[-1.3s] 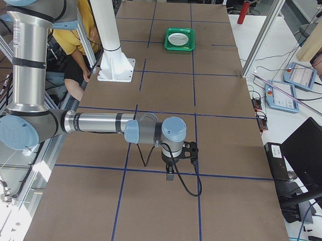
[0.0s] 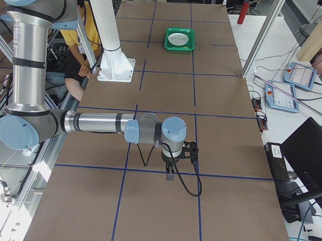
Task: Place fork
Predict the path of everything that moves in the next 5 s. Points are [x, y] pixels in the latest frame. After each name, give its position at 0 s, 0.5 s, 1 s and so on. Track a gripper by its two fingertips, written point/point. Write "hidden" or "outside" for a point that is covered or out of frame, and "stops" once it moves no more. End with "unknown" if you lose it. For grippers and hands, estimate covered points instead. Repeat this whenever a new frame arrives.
pale green plastic fork: [178, 39] [178, 39] [178, 39] [178, 39] [178, 39] [178, 39] [179, 37] [182, 32] stops
right gripper: outside outside [183, 27]/[183, 25] [180, 34]/[180, 33] [179, 38]/[179, 36] [178, 39]/[179, 37] [180, 37]/[180, 36] [182, 32]/[182, 31] stops

